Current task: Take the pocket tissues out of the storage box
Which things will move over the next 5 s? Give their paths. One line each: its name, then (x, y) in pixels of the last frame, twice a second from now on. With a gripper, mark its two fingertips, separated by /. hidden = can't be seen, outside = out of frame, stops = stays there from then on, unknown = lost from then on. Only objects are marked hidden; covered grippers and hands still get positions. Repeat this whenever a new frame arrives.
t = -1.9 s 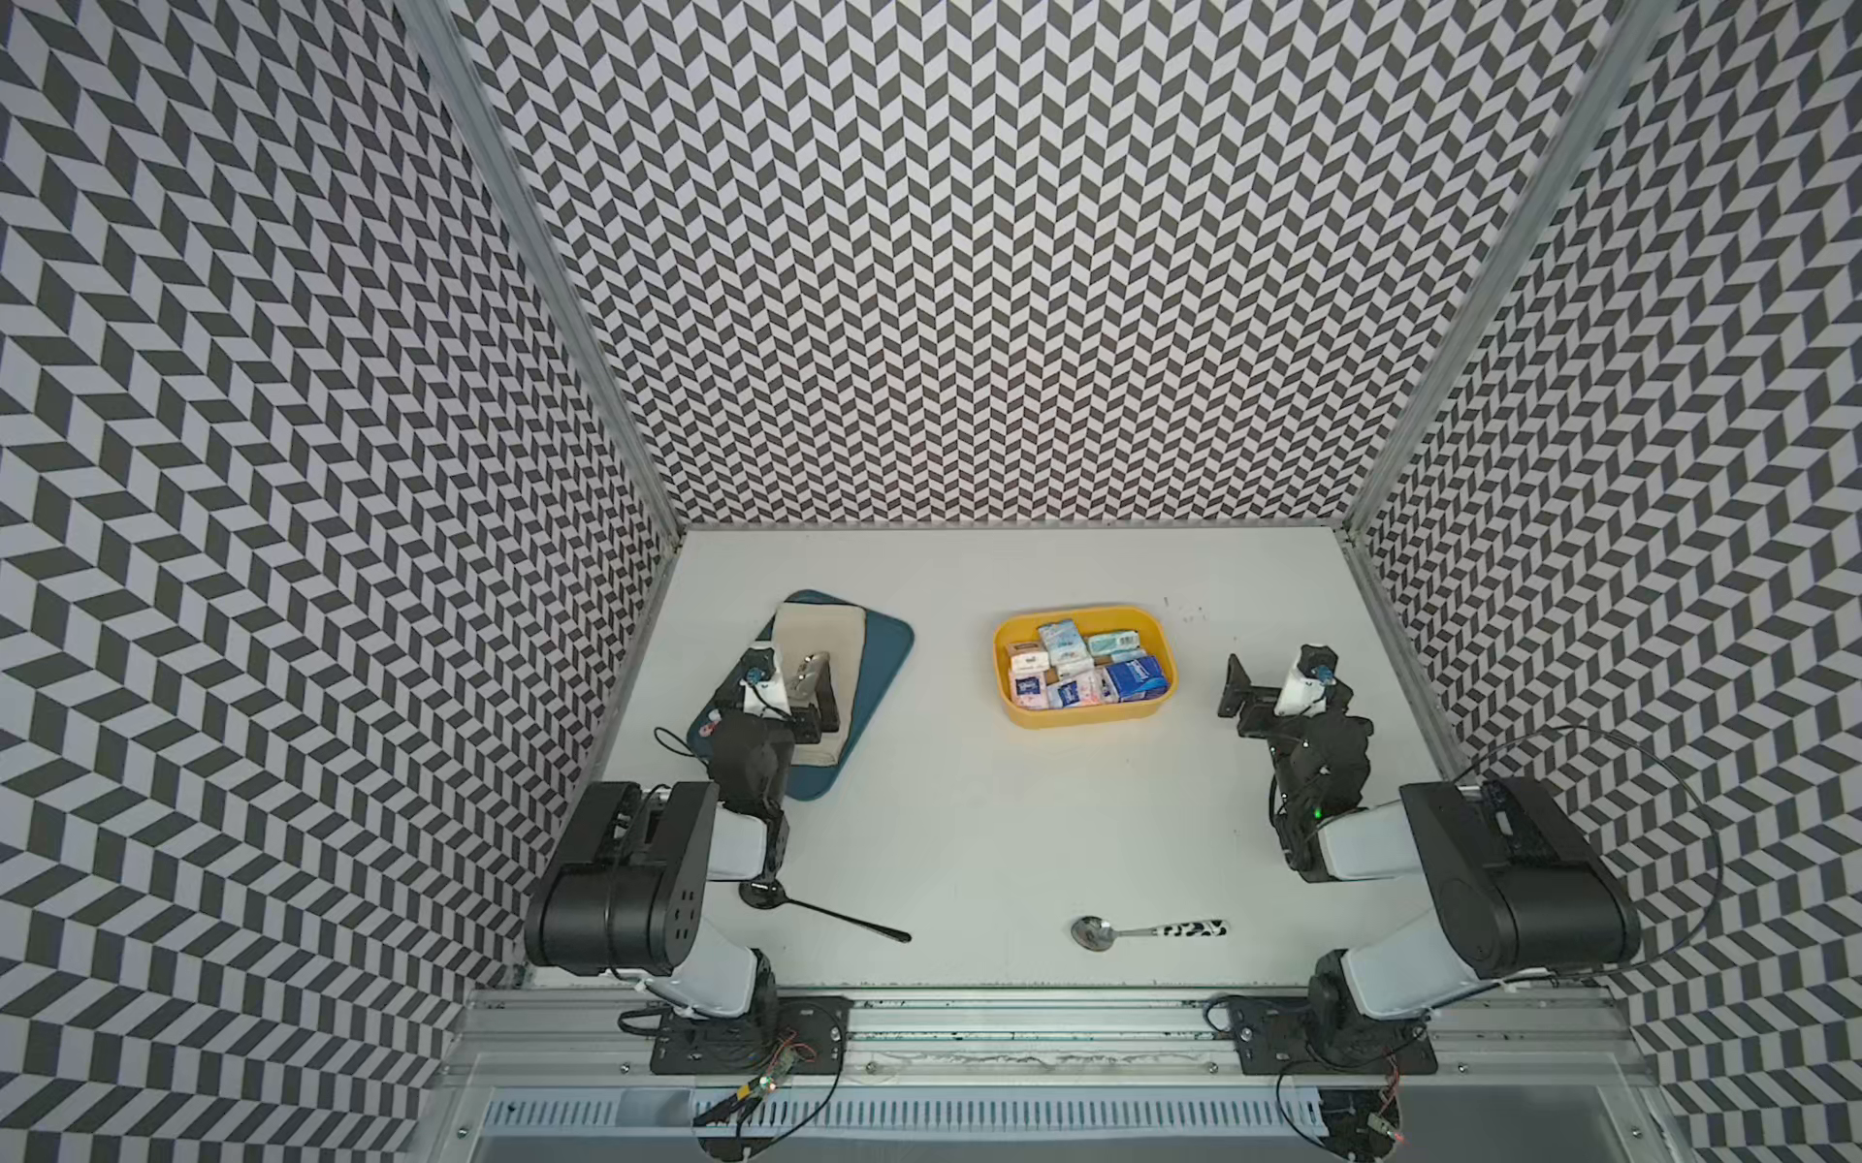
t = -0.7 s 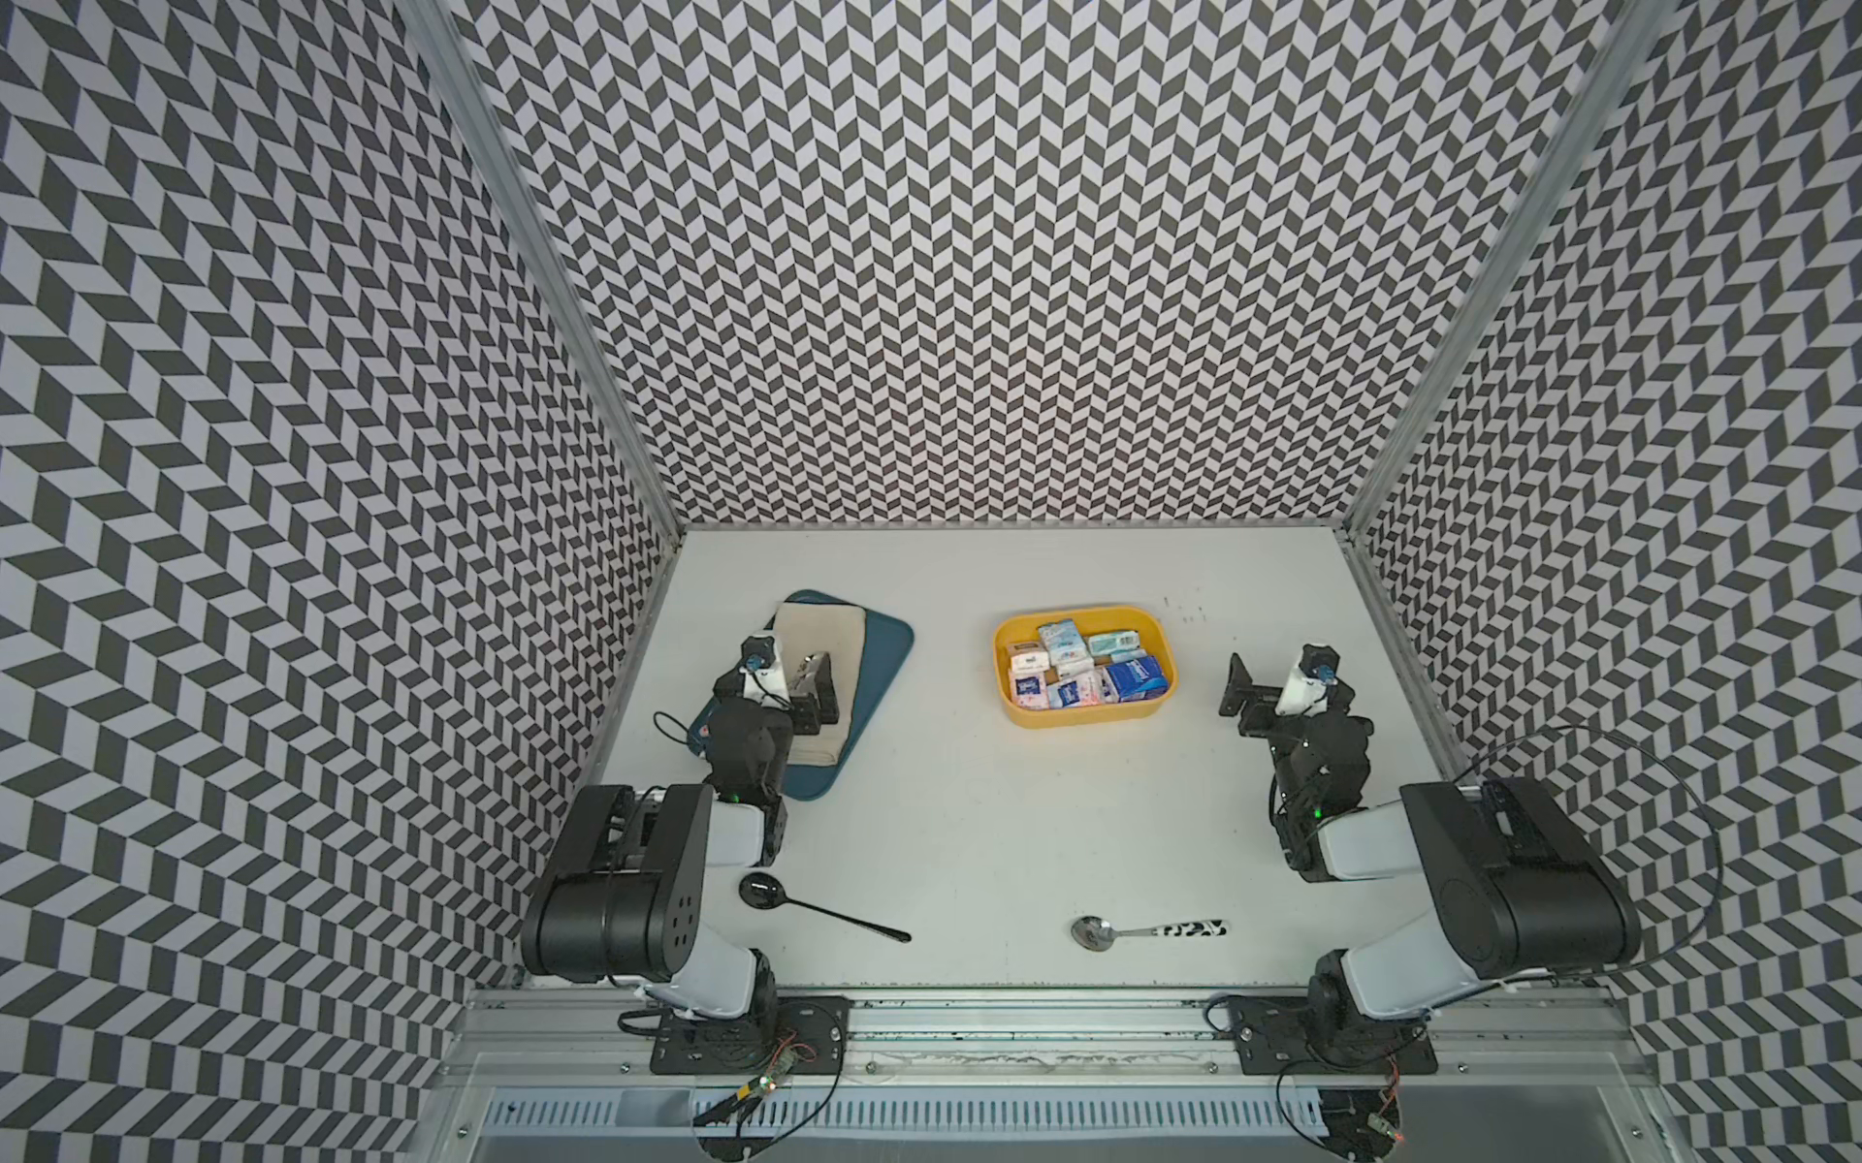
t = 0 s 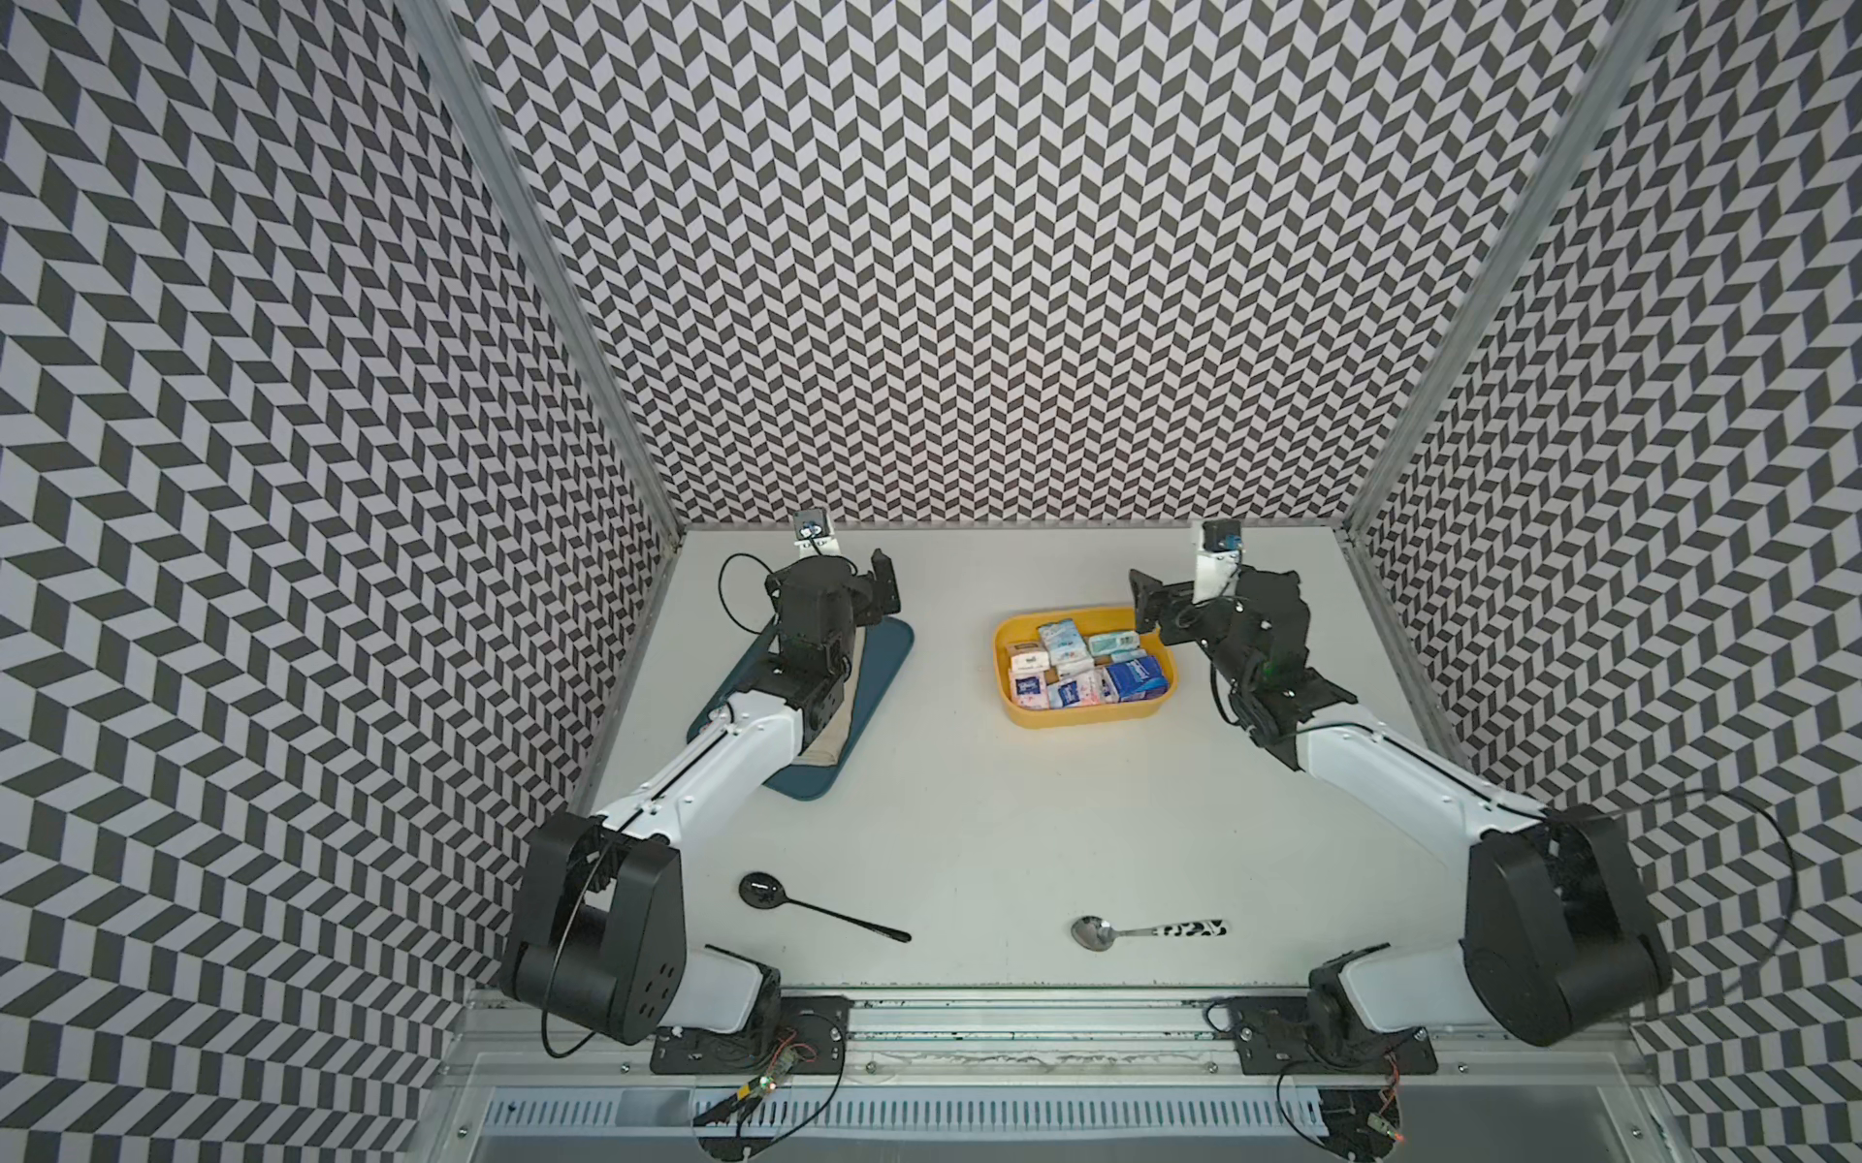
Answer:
light blue tissue pack: (1065, 645) (1065, 645) (1065, 645) (1065, 645) (1062, 645) (1074, 640) (1032, 724) (1005, 789) stops
robot's left gripper: (805, 566)/(879, 555) (849, 599)/(921, 582) (850, 601)/(922, 582) (850, 601)/(922, 582) (848, 596)/(920, 577) (845, 591)/(918, 571) (839, 599)/(911, 577) (841, 603)/(912, 579) (844, 600)/(916, 578) stops
robot's right gripper: (1135, 573)/(1202, 563) (1055, 604)/(1095, 601) (1056, 630)/(1083, 631) (1060, 641)/(1084, 642) (1069, 644)/(1074, 644) (1083, 628)/(1087, 628) (1046, 720)/(1049, 719) (1011, 783)/(1012, 783) (998, 762)/(1023, 754) (1009, 757)/(1050, 741) (1027, 779)/(1065, 757)

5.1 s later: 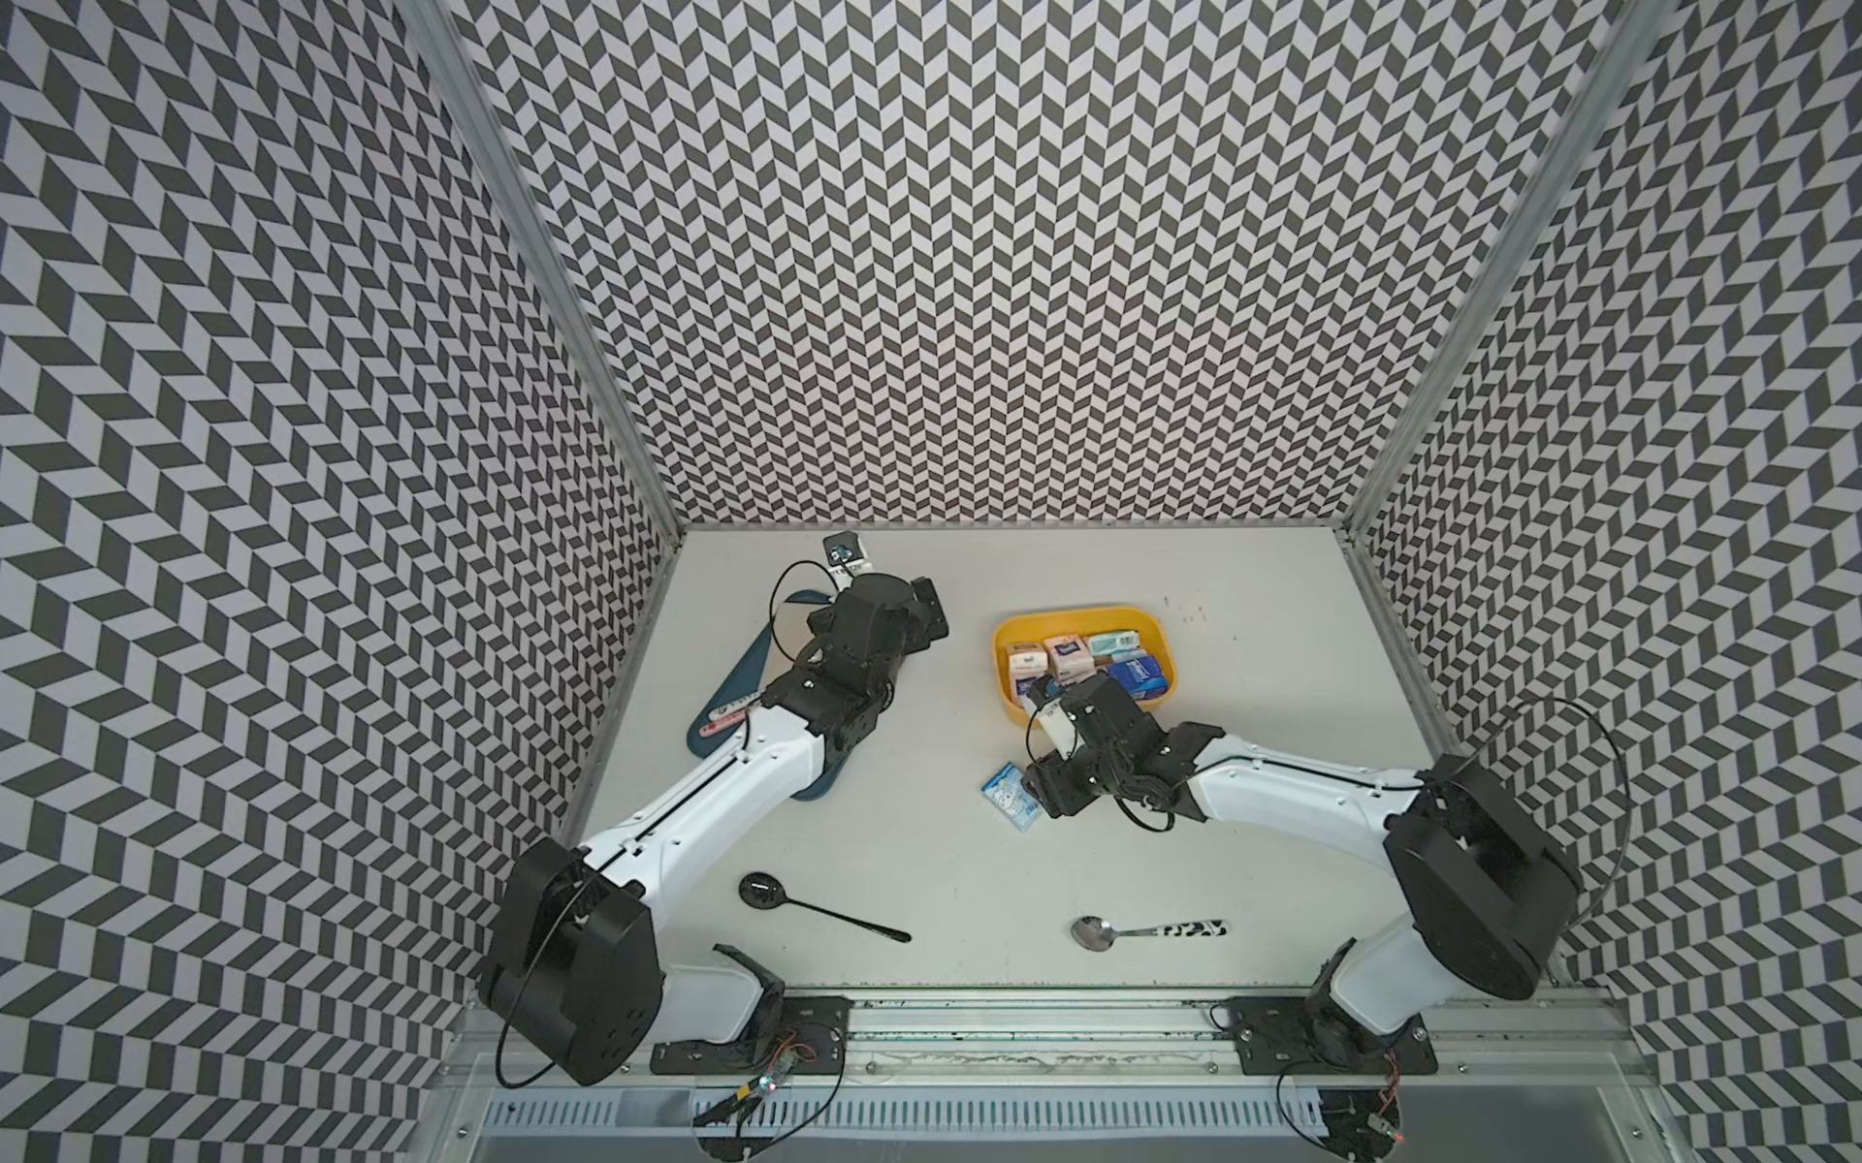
light blue tissue pack: (1012, 797) (1010, 797) (996, 802) (983, 804) (975, 805) (978, 805) (978, 801) (979, 784) (983, 768) stops
robot's right gripper: (1023, 786)/(1059, 762) (1017, 800)/(1037, 782) (1008, 808)/(1017, 804) (999, 815)/(1008, 816) (978, 785)/(1007, 790) (974, 787)/(1004, 778) (979, 795)/(994, 791) (996, 766)/(1002, 766) (994, 754)/(1009, 757) (1025, 722)/(1049, 732) (1064, 717)/(1087, 730)

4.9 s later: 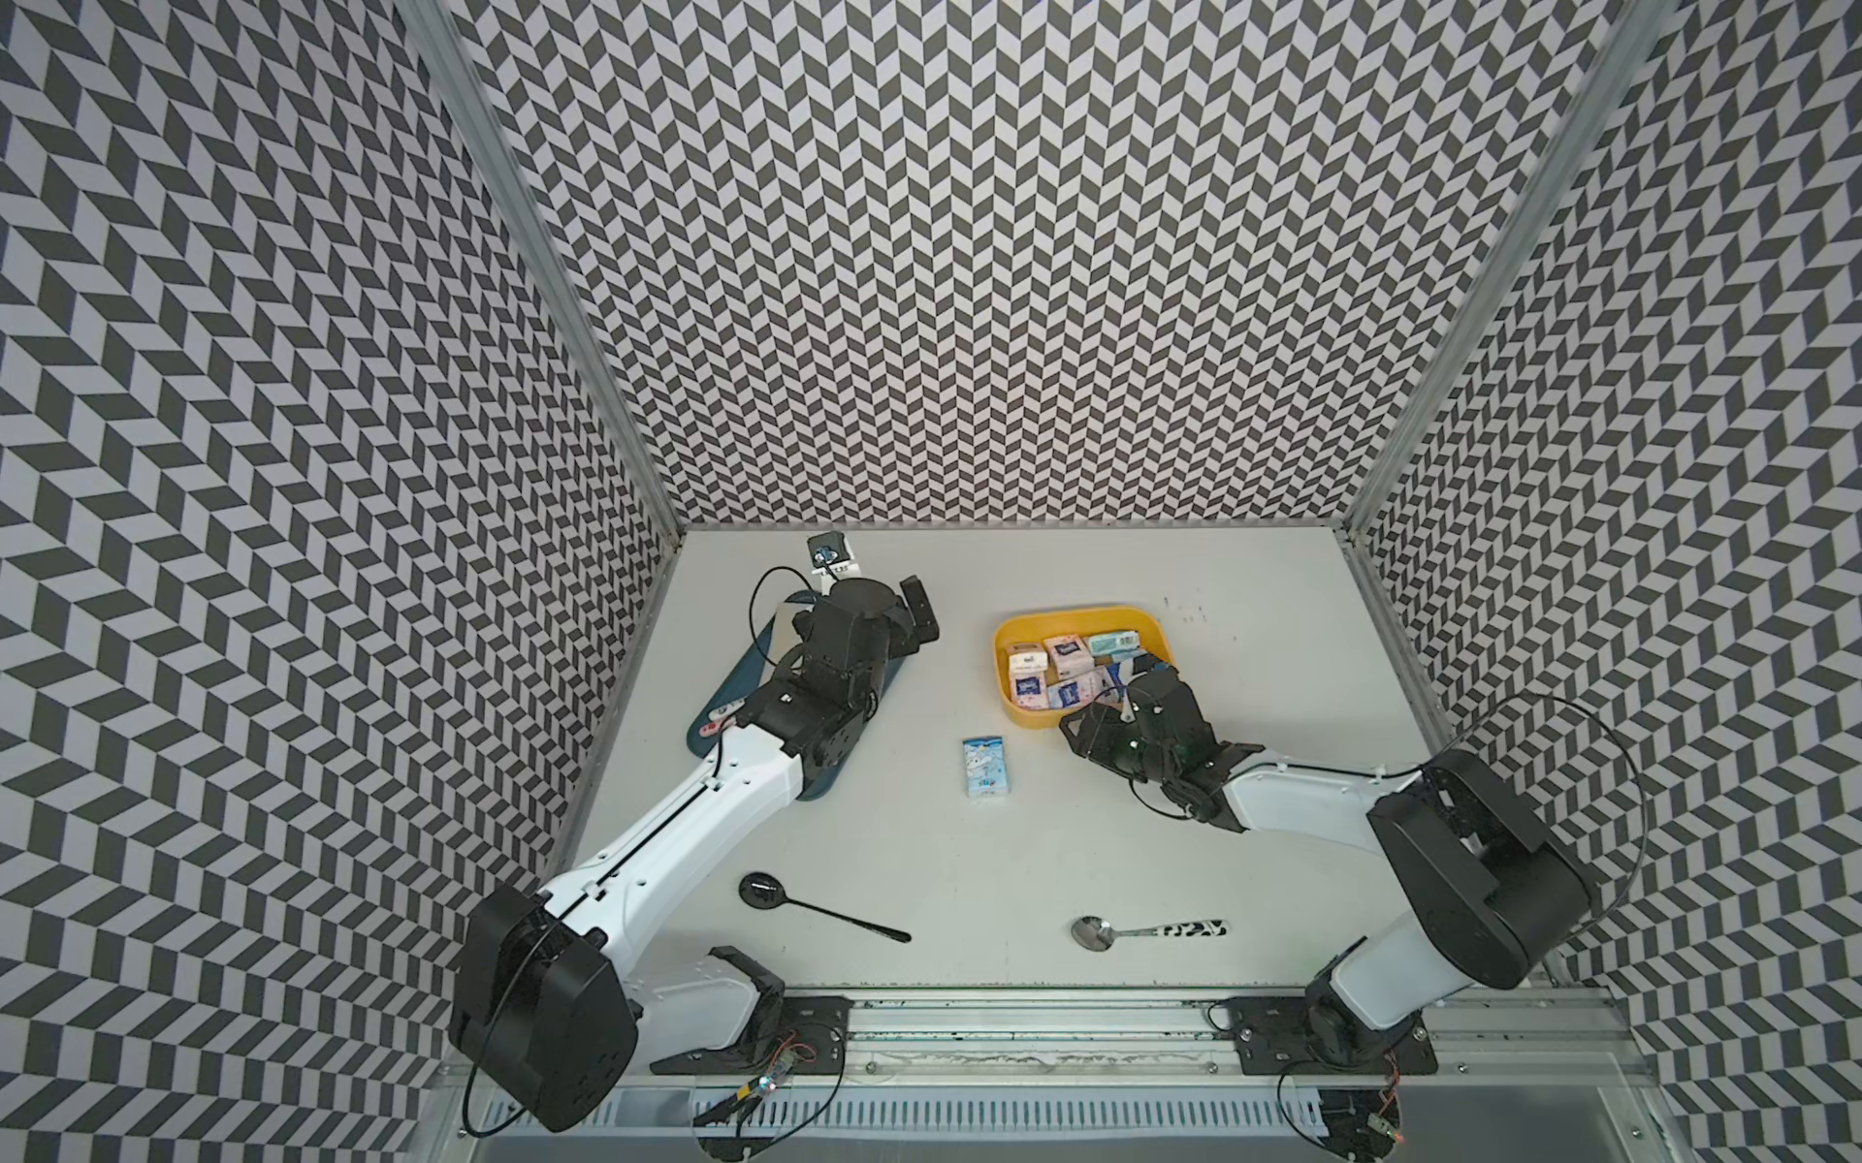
yellow storage box: (1082, 666) (1079, 643) (1085, 616) stops
pink tissue pack: (1027, 669) (1030, 640) (1036, 611) (1036, 611) (1036, 610) (1036, 608) (1036, 605) (1042, 587) (1050, 648) (1044, 747) (1040, 751)
pink tissue pack: (1074, 692) (1065, 666) (1071, 637) stops
robot's right gripper: (1061, 723)/(1085, 736) (1061, 695)/(1083, 708) (1092, 667)/(1114, 680) (1046, 575)/(1076, 580) (1033, 592)/(1063, 597) (1034, 613)/(1052, 617) (1041, 617)/(1045, 618) (1052, 606)/(1053, 606) (1063, 677)/(1064, 677) (1062, 777)/(1064, 776) (1055, 773)/(1079, 769)

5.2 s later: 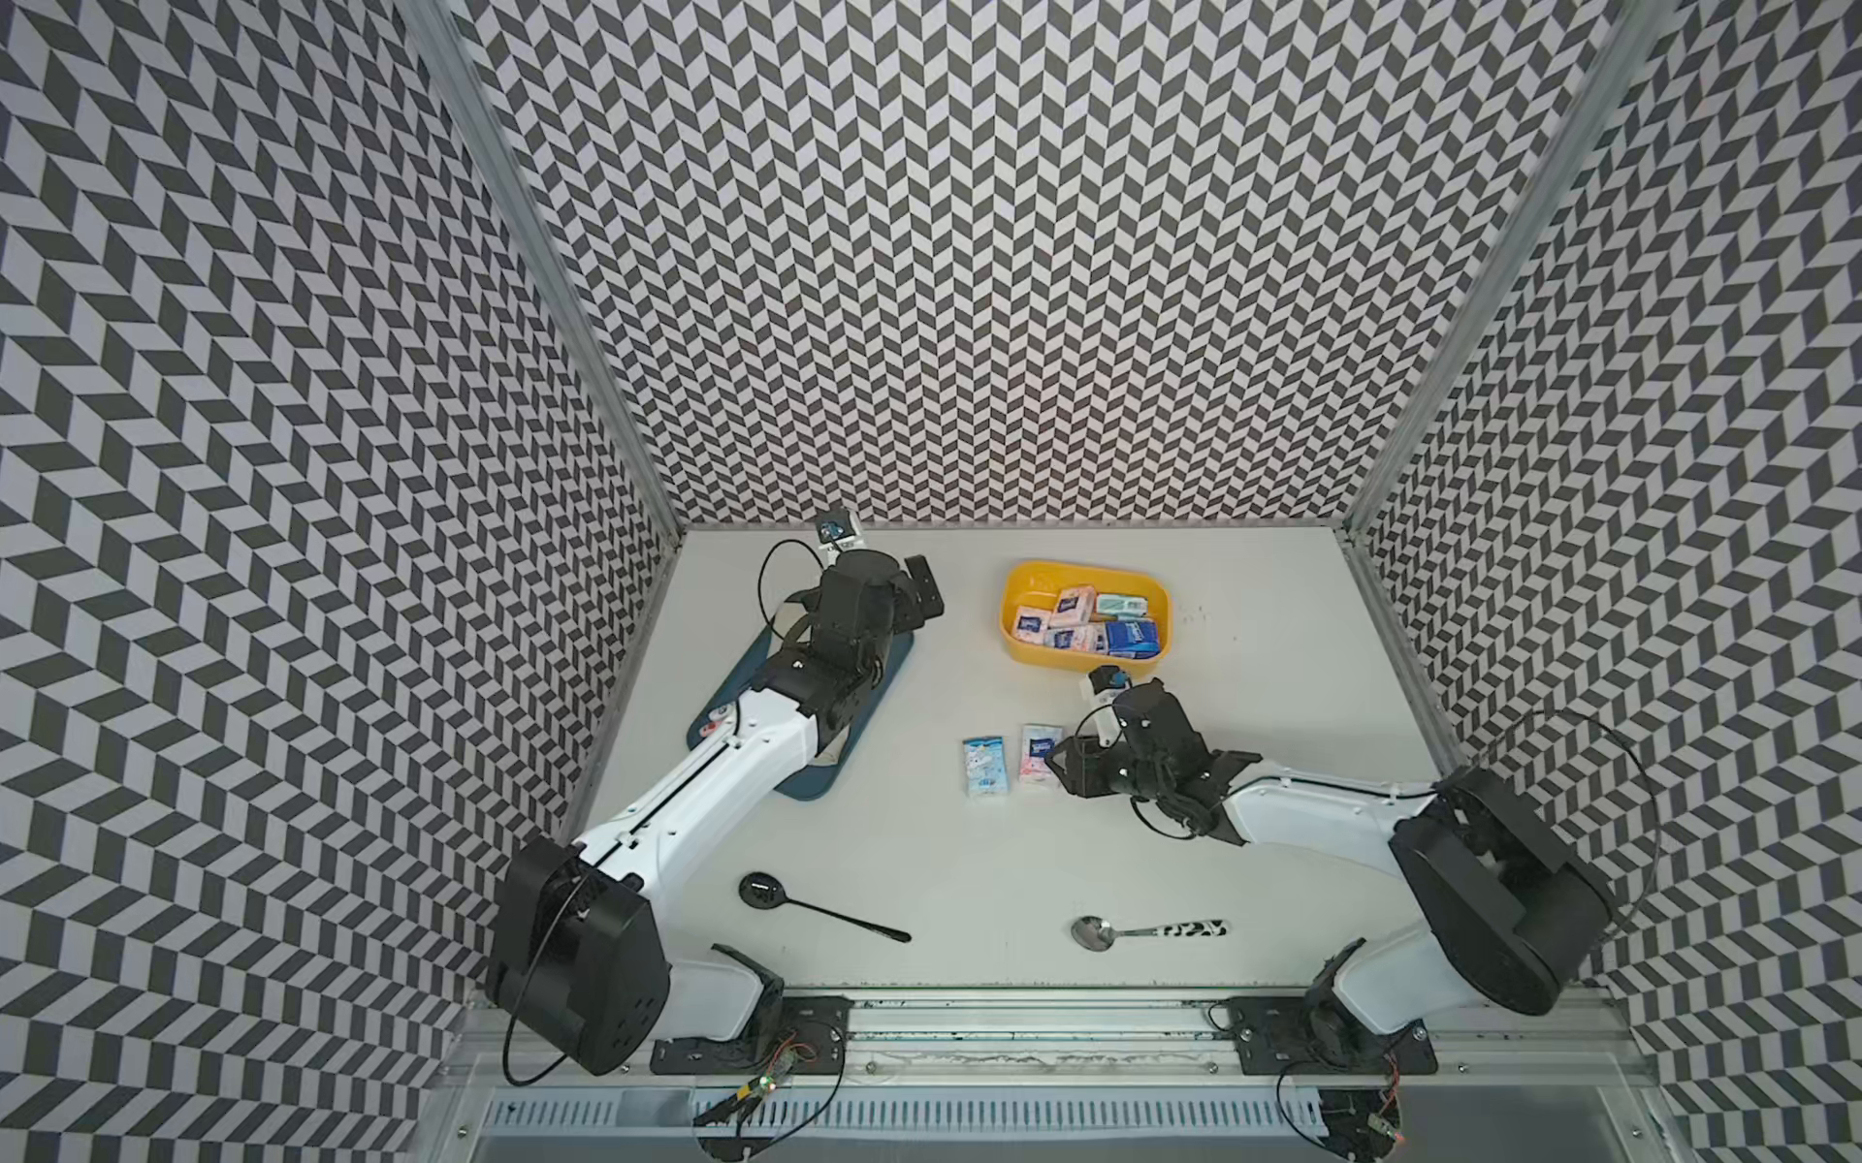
robot's right gripper: (1043, 760)/(1069, 758) (1037, 758)/(1056, 759) (1029, 740)/(1046, 739) (1039, 739)/(1058, 735) (991, 749)/(1017, 741) (981, 761)/(1007, 754) (982, 757)/(995, 757) (988, 728)/(999, 730) (990, 719)/(1010, 722) (1032, 692)/(1063, 695) (1044, 721)/(1072, 721)

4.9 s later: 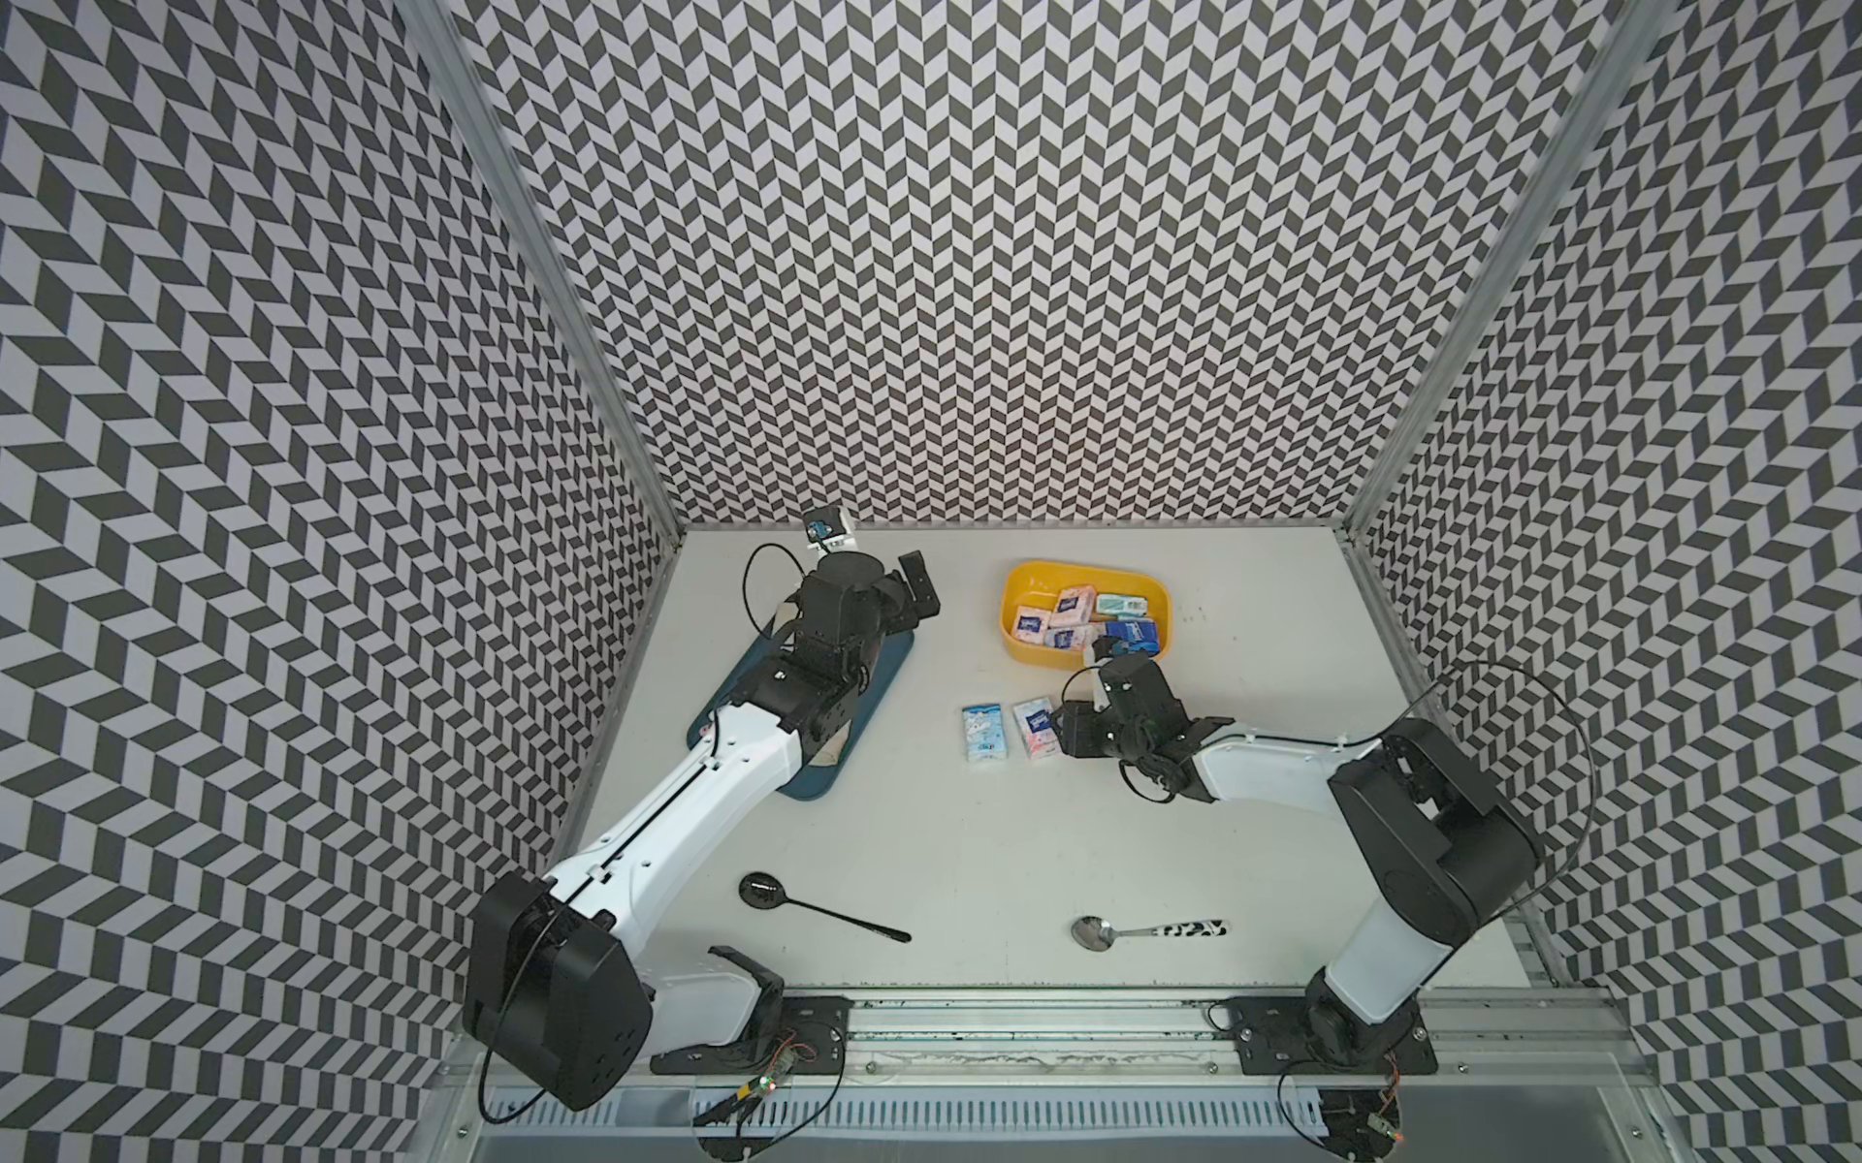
pink tissue pack: (1071, 640) (1071, 640) (1071, 640) (1071, 640) (1071, 640) (1071, 640) (1071, 640) (1071, 640) (1065, 640) (1065, 631) (1079, 699)
robot's right gripper: (1050, 721)/(1079, 721) (1041, 730)/(1061, 730) (1036, 741)/(1048, 744) (1031, 734)/(1043, 739) (1027, 728)/(1042, 734) (1029, 649)/(1058, 657) (1073, 606)/(1106, 608) (1065, 628)/(1097, 626) (1074, 632)/(1087, 632) (1081, 618)/(1087, 618) (1107, 653)/(1112, 653)

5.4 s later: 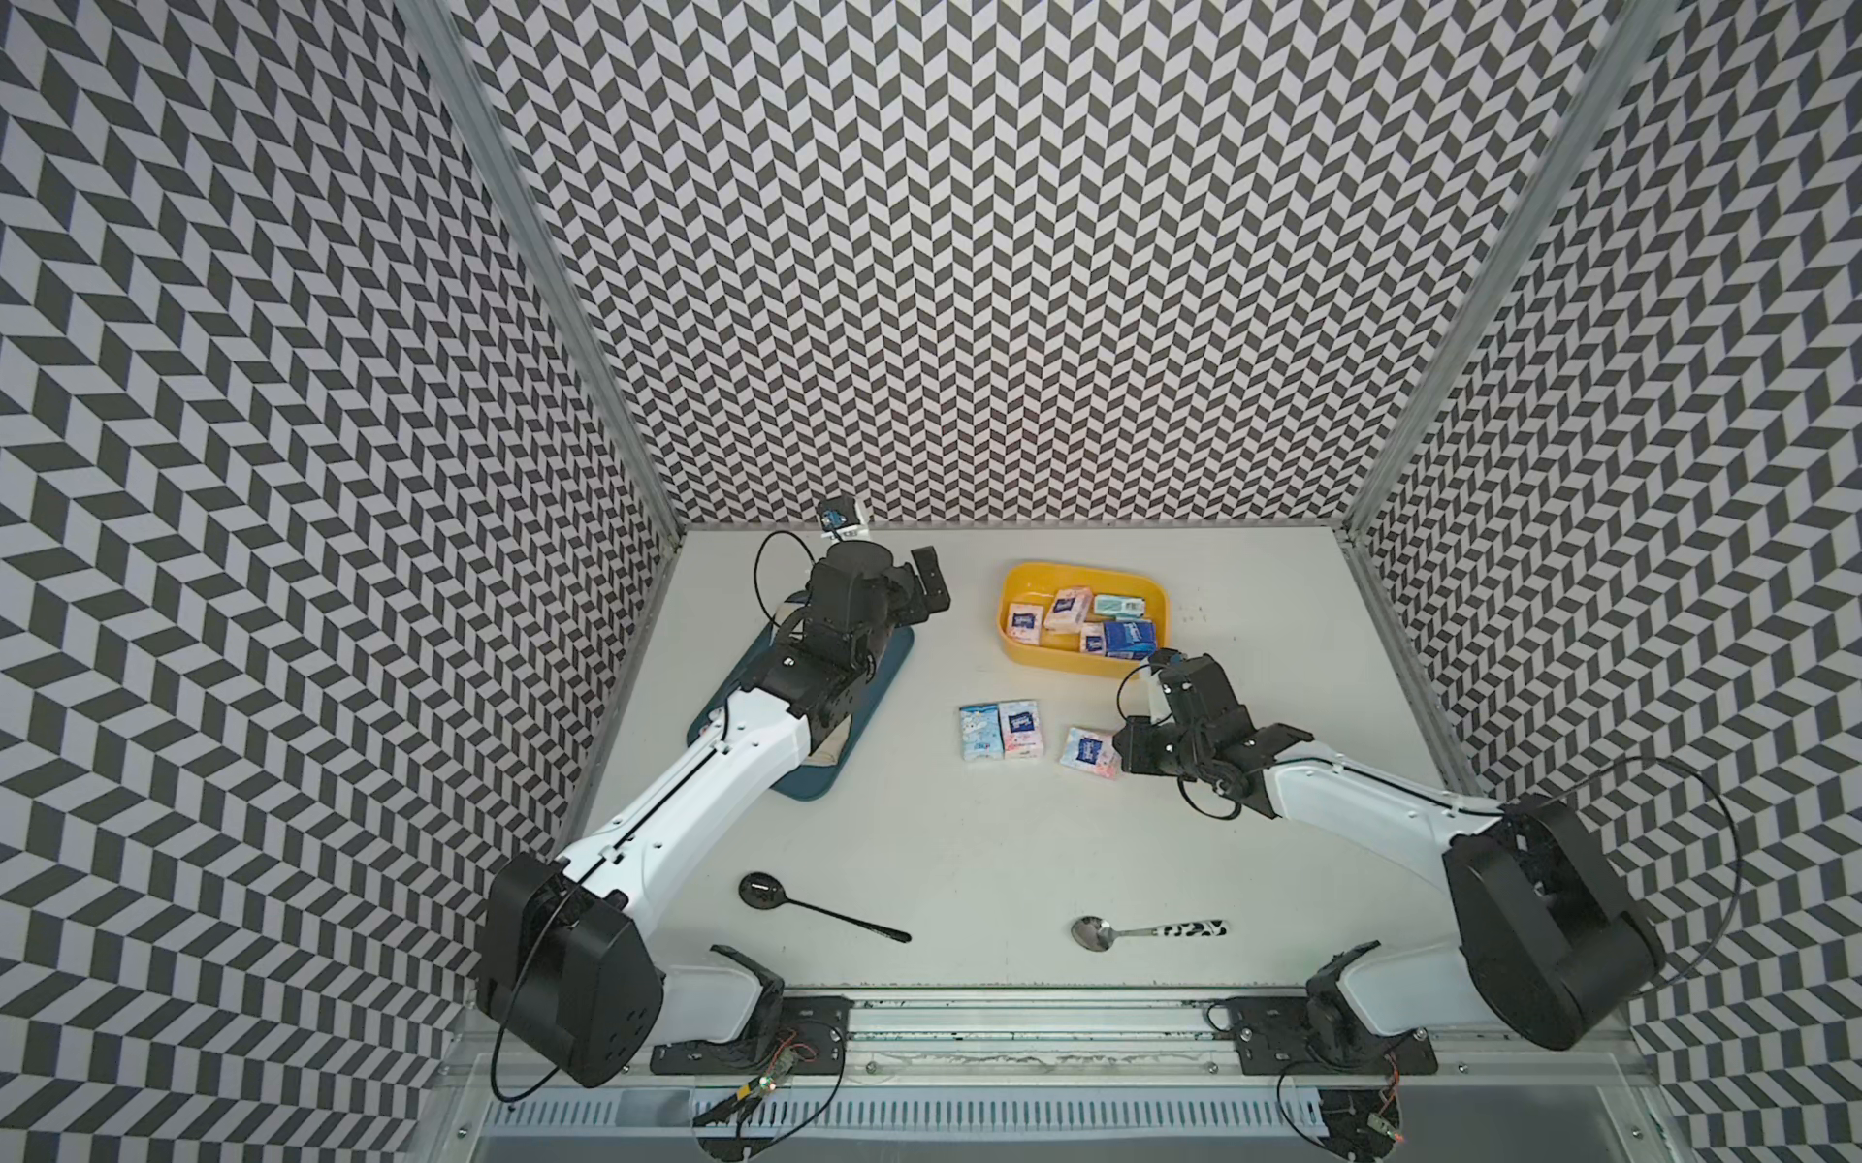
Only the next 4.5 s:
robot's right gripper: (1112, 742)/(1119, 743) (1089, 709)/(1123, 707) (1080, 727)/(1106, 705) (1083, 755)/(1101, 727) (1077, 763)/(1093, 738) (1085, 755)/(1099, 743) (1091, 741)/(1100, 738) (1102, 723)/(1117, 724) (1105, 684)/(1132, 685) (1103, 721)/(1127, 722)

